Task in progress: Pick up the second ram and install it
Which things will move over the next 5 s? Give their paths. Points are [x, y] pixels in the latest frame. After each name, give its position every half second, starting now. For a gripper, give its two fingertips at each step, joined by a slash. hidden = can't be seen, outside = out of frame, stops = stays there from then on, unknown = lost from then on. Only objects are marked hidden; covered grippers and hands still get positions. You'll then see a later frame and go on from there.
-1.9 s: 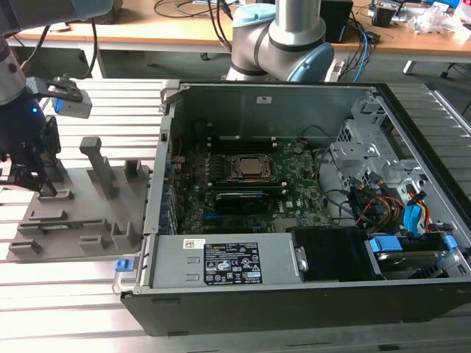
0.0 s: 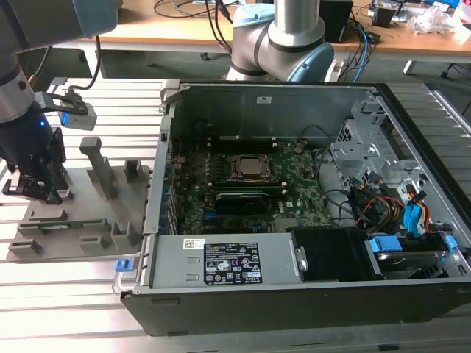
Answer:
black robot gripper: [56, 203]/[64, 187] [57, 210]/[65, 193] [58, 216]/[66, 200] [59, 223]/[67, 206] [62, 229]/[69, 213] [63, 233]/[70, 217] [64, 234]/[71, 218] [64, 233]/[70, 219] [64, 231]/[68, 220] [64, 229]/[67, 222] [64, 228]/[66, 223]

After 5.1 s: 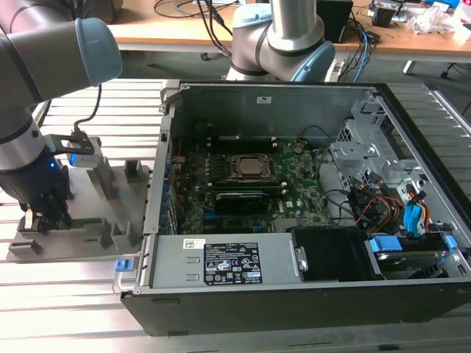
green RAM stick: [63, 227] [61, 225] [60, 222] [58, 219] [56, 217] [55, 215] [54, 213] [52, 210] [50, 208] [48, 205] [45, 201]
black robot gripper: [64, 227]/[66, 224] [63, 225]/[64, 221] [61, 223]/[63, 219] [60, 220]/[61, 217] [59, 218]/[60, 215] [58, 216]/[59, 212] [56, 214]/[58, 210] [55, 212]/[56, 208] [53, 209]/[55, 206] [51, 207]/[53, 203] [48, 204]/[50, 200]

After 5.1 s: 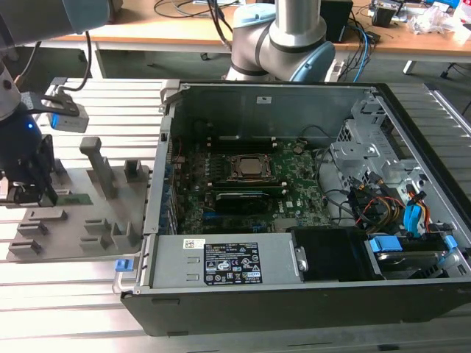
green RAM stick: [45, 201] [42, 197] [40, 194] [36, 188] [32, 183] [28, 177] [24, 171] [18, 164] [13, 157] [8, 150] [4, 142]
black robot gripper: [48, 203]/[49, 199] [46, 200]/[47, 196] [43, 196]/[45, 193] [39, 191]/[41, 187] [35, 185]/[36, 181] [31, 179]/[32, 175] [27, 173]/[28, 170] [22, 167]/[23, 163] [16, 160]/[18, 156] [11, 153]/[13, 149] [7, 145]/[8, 141]

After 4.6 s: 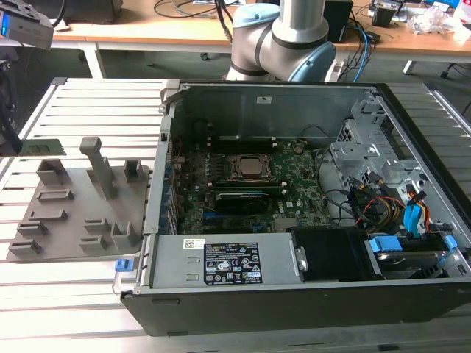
green RAM stick: [7, 149] [4, 140] [1, 132] [6, 130] [31, 130] [50, 130] [72, 129] [89, 129] [108, 129] [127, 129] [147, 130]
black robot gripper: [10, 152]/[12, 148] [6, 143]/[7, 139] [1, 135]/[2, 131] [7, 133]/[9, 129] [34, 133]/[36, 129] [54, 133]/[56, 129] [75, 133]/[76, 129] [92, 133]/[93, 129] [111, 133]/[112, 129] [130, 133]/[132, 129] [150, 133]/[151, 129]

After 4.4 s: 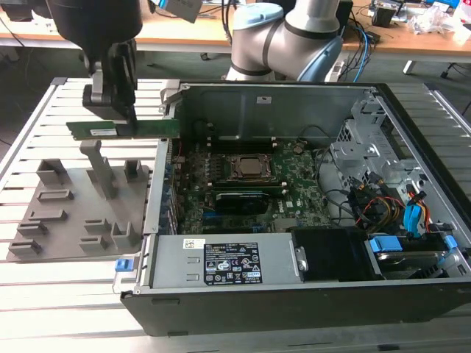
green RAM stick: [124, 129] [143, 130] [162, 130] [181, 130] [200, 130] [217, 130] [235, 130] [252, 130] [261, 129] [266, 127] [267, 123]
black robot gripper: [127, 133]/[128, 129] [146, 133]/[147, 129] [165, 133]/[167, 129] [185, 132]/[186, 129] [204, 132]/[204, 129] [221, 132]/[222, 129] [239, 132]/[240, 129] [257, 132]/[257, 129] [266, 131]/[266, 128] [271, 129]/[271, 125] [272, 126]/[272, 122]

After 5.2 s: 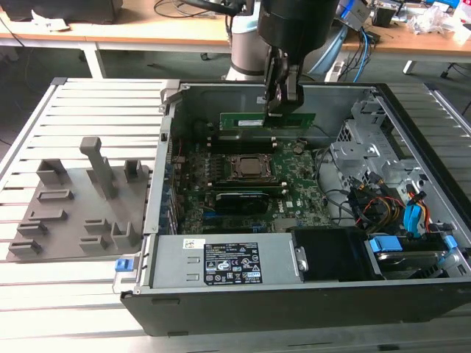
green RAM stick: [267, 122] [270, 125] [272, 127] [275, 130] [278, 133] [278, 133] [278, 133] [278, 135] [277, 137] stops
black robot gripper: [272, 124]/[272, 121] [275, 127]/[275, 123] [278, 129]/[277, 126] [280, 132]/[280, 128] [283, 134]/[282, 130] [283, 135]/[283, 131] [283, 136]/[282, 132] [282, 137]/[282, 133] stops

